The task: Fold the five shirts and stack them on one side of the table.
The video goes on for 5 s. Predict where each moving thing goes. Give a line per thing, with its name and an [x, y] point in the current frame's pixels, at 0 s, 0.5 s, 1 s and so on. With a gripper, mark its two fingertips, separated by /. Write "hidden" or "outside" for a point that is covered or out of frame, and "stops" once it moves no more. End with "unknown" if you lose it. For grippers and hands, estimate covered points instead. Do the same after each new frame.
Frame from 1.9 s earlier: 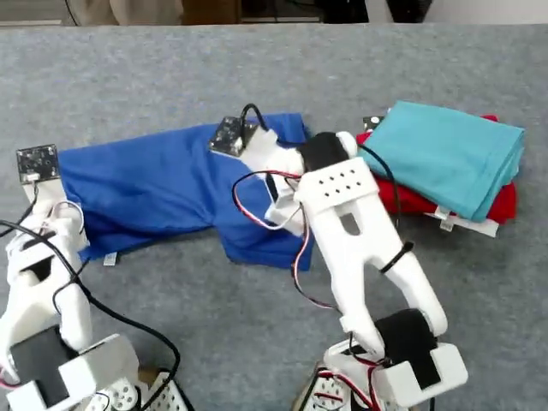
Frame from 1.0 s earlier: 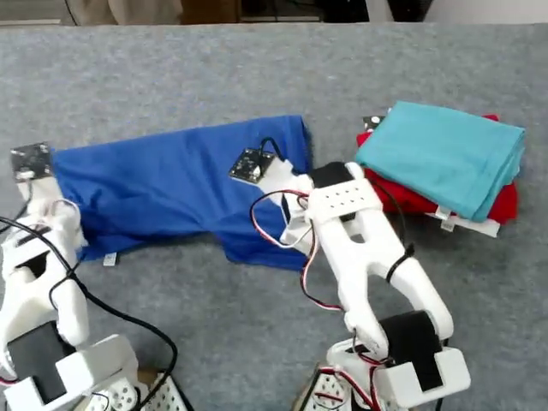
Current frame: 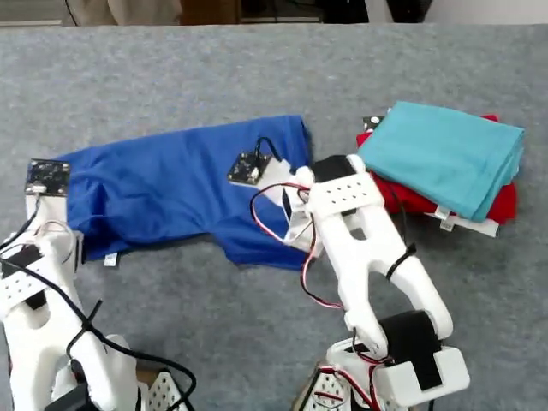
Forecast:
left gripper: [68, 241]/[75, 241] [35, 234]/[43, 234] [52, 187]/[59, 185] [57, 160]/[64, 157] [48, 141]/[56, 138] [43, 165]/[51, 163] [76, 207]/[84, 205] [77, 221]/[85, 220] [74, 236]/[82, 234] [75, 251]/[83, 249] [74, 252]/[81, 249]
right gripper: [291, 229]/[295, 223] [283, 180]/[287, 173] [265, 146]/[270, 139] [268, 133]/[273, 127] [279, 126]/[284, 120] [261, 145]/[266, 138] [277, 165]/[282, 159] [298, 173]/[303, 167] [306, 172]/[311, 166] [285, 218]/[289, 211] [261, 262]/[268, 249]

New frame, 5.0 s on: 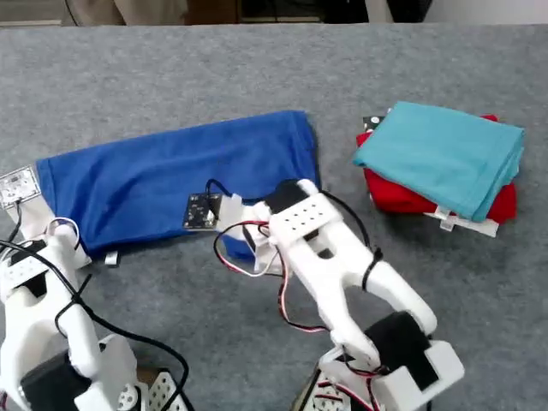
blue shirt: [185, 187] [185, 187] [185, 187] [182, 183] [179, 180] stops
left gripper: [74, 252]/[81, 249] [74, 252]/[81, 249] [74, 252]/[81, 249] [74, 252]/[81, 249] [74, 252]/[81, 249] [74, 252]/[81, 249] [72, 249]/[80, 246] [65, 235]/[73, 231] [59, 221]/[67, 216] [54, 209]/[62, 204] [56, 207]/[62, 202]
right gripper: [261, 262]/[268, 249] [249, 264]/[259, 247] [252, 253]/[256, 248] [253, 217]/[257, 211] [245, 176]/[249, 169] [244, 158]/[250, 148] [244, 145]/[251, 131] [251, 149]/[257, 138] [258, 153]/[263, 144] [263, 156]/[268, 149] [263, 156]/[268, 149]

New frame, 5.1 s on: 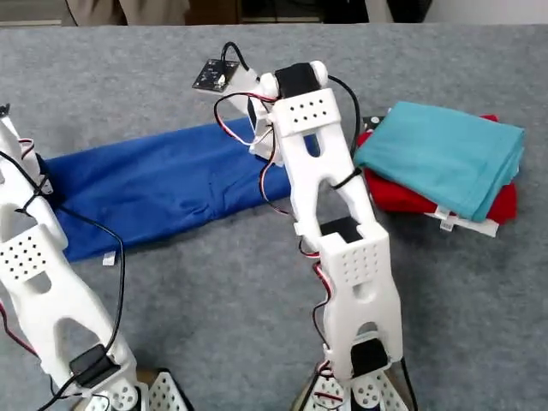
blue shirt: [175, 178] [195, 175] [216, 172] [236, 170] [249, 170] [255, 172] stops
left gripper: [56, 206]/[63, 202] [126, 185]/[132, 182] [195, 164]/[201, 163] [264, 142]/[270, 143] [298, 147]/[311, 140] [240, 137]/[259, 124] [129, 141]/[138, 138] [85, 181]/[92, 178] [88, 177]/[96, 175] [110, 157]/[118, 155] [131, 137]/[140, 134]
right gripper: [263, 156]/[268, 149] [315, 129]/[321, 122] [366, 102]/[373, 96] [418, 75]/[426, 69] [426, 81]/[433, 75] [366, 101]/[373, 95] [263, 146]/[269, 139] [242, 177]/[247, 171] [264, 177]/[270, 171] [290, 183]/[295, 176] [315, 188]/[320, 182]

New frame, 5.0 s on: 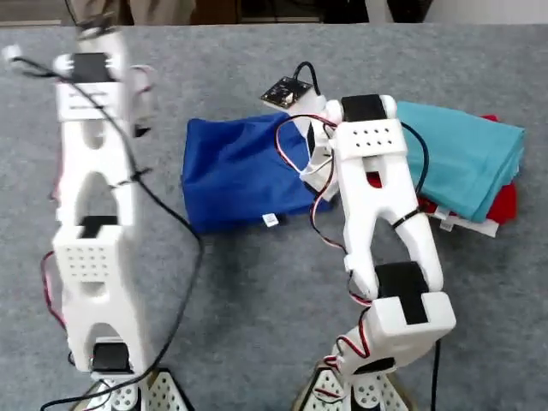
blue shirt: [255, 170] [255, 170] [255, 170] [255, 170] [255, 169] [254, 168] [252, 167] [248, 166] [245, 164] stops
left gripper: [131, 137]/[140, 134] [171, 137]/[179, 134] [156, 146]/[165, 143] [158, 145]/[168, 141] [169, 140]/[185, 132] [180, 136]/[201, 123] [184, 135]/[204, 123] [181, 138]/[198, 129] [179, 140]/[192, 135] [173, 138]/[185, 132] [173, 142]/[189, 138]
right gripper: [315, 188]/[320, 182] [311, 188]/[317, 182] [310, 193]/[315, 187] [312, 186]/[317, 179] [314, 167]/[320, 160] [317, 148]/[323, 141] [316, 135]/[322, 128] [314, 126]/[320, 119] [312, 117]/[318, 111] [307, 149]/[313, 140] [286, 186]/[296, 173]

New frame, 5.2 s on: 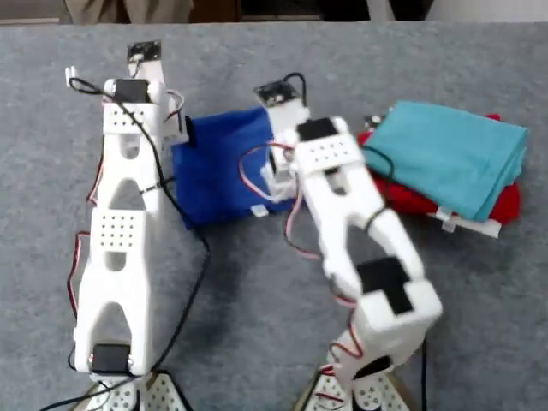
blue shirt: [243, 164] [242, 164] [243, 160] [261, 145] [299, 122] [270, 122] [225, 127] [219, 129] stops
left gripper: [175, 147]/[193, 144] [184, 147]/[193, 145] [192, 139]/[200, 136] [219, 121]/[226, 118] [263, 98]/[270, 94] [229, 95]/[236, 92] [161, 104]/[173, 93] [131, 121]/[148, 102] [147, 137]/[159, 127] [164, 154]/[170, 152] [161, 154]/[168, 153]
right gripper: [275, 195]/[288, 181] [273, 193]/[283, 183] [280, 181]/[286, 174] [314, 157]/[319, 153] [376, 134]/[382, 129] [340, 140]/[346, 135] [283, 148]/[289, 143] [275, 145]/[281, 140] [274, 131]/[283, 125] [274, 117]/[284, 110] [261, 114]/[273, 107]

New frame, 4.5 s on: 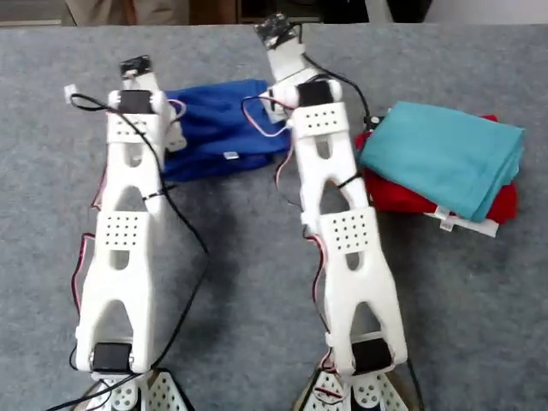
right gripper: [274, 117]/[284, 110] [261, 114]/[273, 107] [249, 111]/[262, 103] [241, 110]/[253, 102] [239, 111]/[249, 104] [237, 111]/[244, 106] [240, 104]/[247, 99] [245, 95]/[252, 90] [249, 87]/[258, 79] [253, 81]/[268, 66] [258, 75]/[277, 53]

